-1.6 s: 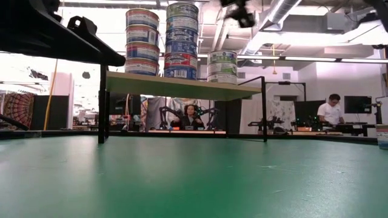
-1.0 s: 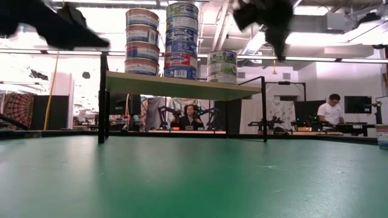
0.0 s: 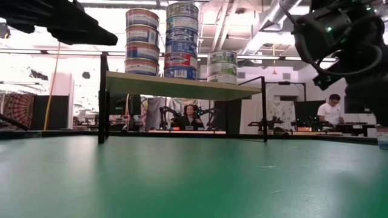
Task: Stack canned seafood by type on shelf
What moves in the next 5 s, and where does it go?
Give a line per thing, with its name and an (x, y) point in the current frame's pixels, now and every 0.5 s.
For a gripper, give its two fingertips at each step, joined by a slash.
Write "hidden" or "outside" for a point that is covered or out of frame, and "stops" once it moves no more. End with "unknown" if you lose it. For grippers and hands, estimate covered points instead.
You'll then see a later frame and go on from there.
blue and pink seafood can: (386, 137) (366, 132) (345, 128) (333, 125) stops
robot's left gripper: (118, 36)/(101, 22) (123, 34)/(113, 29) (133, 36)/(125, 34) (133, 35)/(122, 30) outside outside outside outside outside outside outside
robot's right gripper: outside (376, 139)/(382, 129) (314, 135)/(326, 138) (282, 80)/(291, 82) (325, 77)/(309, 81) (339, 94)/(316, 96) (347, 102)/(318, 103) (324, 79)/(295, 82) (331, 73)/(295, 84) (342, 96)/(288, 102) (334, 102)/(286, 109)

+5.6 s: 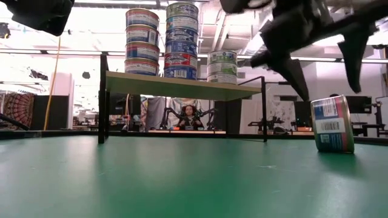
blue and pink seafood can: (332, 124) (337, 125) (340, 125) (275, 80) (204, 21) hidden hidden hidden hidden hidden (215, 30)
robot's left gripper: outside (70, 1)/outside (73, 2)/outside outside outside outside outside outside outside outside outside
robot's right gripper: (355, 93)/(306, 101) (364, 112)/(315, 116) (360, 125)/(328, 126) (289, 90)/(269, 90) (198, 9)/(198, 24) outside outside outside outside outside/(227, 11) (211, 8)/(211, 31)

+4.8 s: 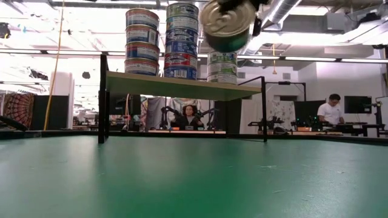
blue and pink seafood can: (227, 24) (197, 40) (179, 44) (178, 39) (174, 33) (165, 24) (156, 15) hidden hidden hidden (143, 0)
robot's left gripper: outside (166, 18)/outside (179, 37)/(175, 17) (172, 46)/(168, 29) (171, 48)/(166, 34) (169, 47)/(166, 37) (155, 24)/(150, 14) outside outside outside (135, 3)/outside
robot's right gripper: (220, 3)/(222, 25) (191, 18)/(192, 39) (178, 19)/(180, 38) (178, 14)/(181, 33) (175, 7)/(178, 26) (173, 3)/(177, 27) outside/(211, 5) (237, 5)/(236, 23) (241, 26)/(243, 42) (239, 16)/(240, 34) (239, 17)/(240, 34)

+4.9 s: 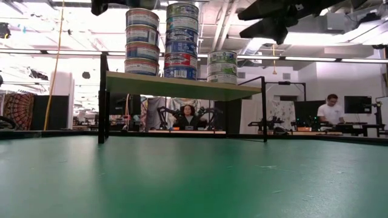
blue and pink seafood can: (142, 0) (145, 1) (146, 1) (147, 1) (150, 1) (152, 1) (150, 1) stops
robot's left gripper: (136, 0)/outside (140, 9)/outside (136, 9)/outside (137, 6)/outside (136, 1)/outside (136, 1)/outside outside outside outside (120, 3)/outside (123, 4)/(122, 4)
robot's right gripper: (239, 17)/(240, 34) (238, 15)/(239, 33) (238, 15)/(239, 32) (237, 13)/(239, 31) (237, 13)/(239, 31) (235, 9)/(236, 28) (234, 4)/(235, 23) outside outside outside outside

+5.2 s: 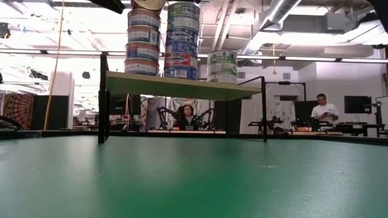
robot's left gripper: (126, 6)/(124, 10) outside/(125, 9) outside outside outside (137, 5)/outside (138, 3)/outside outside outside (133, 1)/outside (133, 6)/outside
robot's right gripper: outside outside/(169, 0) outside/(169, 0) outside outside outside outside/(163, 1) outside outside outside outside

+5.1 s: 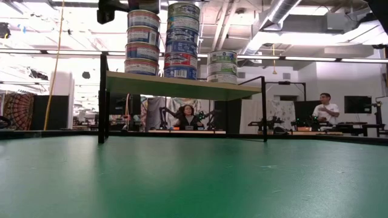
robot's left gripper: (134, 9)/outside (131, 10)/outside (132, 12)/outside (132, 13)/outside (132, 12)/outside (129, 15)/outside outside outside outside (156, 46)/(136, 42) (165, 46)/(146, 41)
robot's right gripper: outside outside outside outside outside outside outside (244, 7)/(242, 24) (317, 57)/(306, 65) outside outside

